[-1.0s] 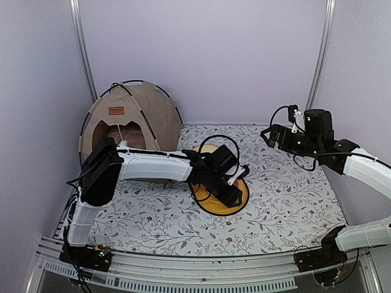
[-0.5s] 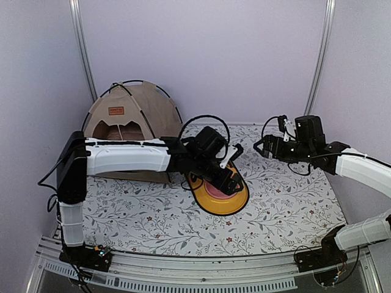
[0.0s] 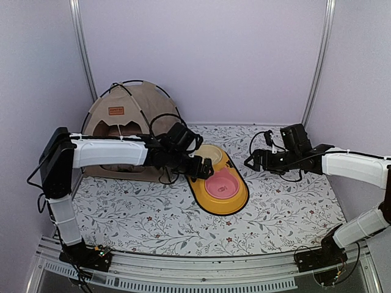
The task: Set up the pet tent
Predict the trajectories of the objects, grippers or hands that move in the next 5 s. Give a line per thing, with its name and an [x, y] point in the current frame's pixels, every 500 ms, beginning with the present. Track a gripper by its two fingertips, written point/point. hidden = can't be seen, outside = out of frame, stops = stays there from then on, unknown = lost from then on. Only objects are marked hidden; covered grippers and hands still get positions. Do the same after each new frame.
yellow double-bowl pet feeder: [218, 181] [221, 179] [226, 177] [232, 176] [230, 174] [228, 168] [227, 164] stops
robot's left gripper: [191, 170]/[213, 173] [191, 171]/[213, 172] [206, 156]/[226, 156] [214, 150]/[233, 151] [203, 132]/[223, 132] [189, 134]/[210, 135] [171, 141]/[192, 144] [146, 147]/[167, 147] [122, 156]/[144, 151] [113, 157]/[134, 154] [104, 151]/[126, 150]
robot's right gripper: [245, 163]/[262, 167] [244, 165]/[262, 168] [246, 183]/[264, 185] [241, 207]/[260, 206] [236, 202]/[257, 201] [232, 192]/[253, 191] [233, 181]/[254, 180] [252, 152]/[272, 156] [270, 140]/[290, 143] [299, 143]/[319, 147] [302, 157]/[321, 161]

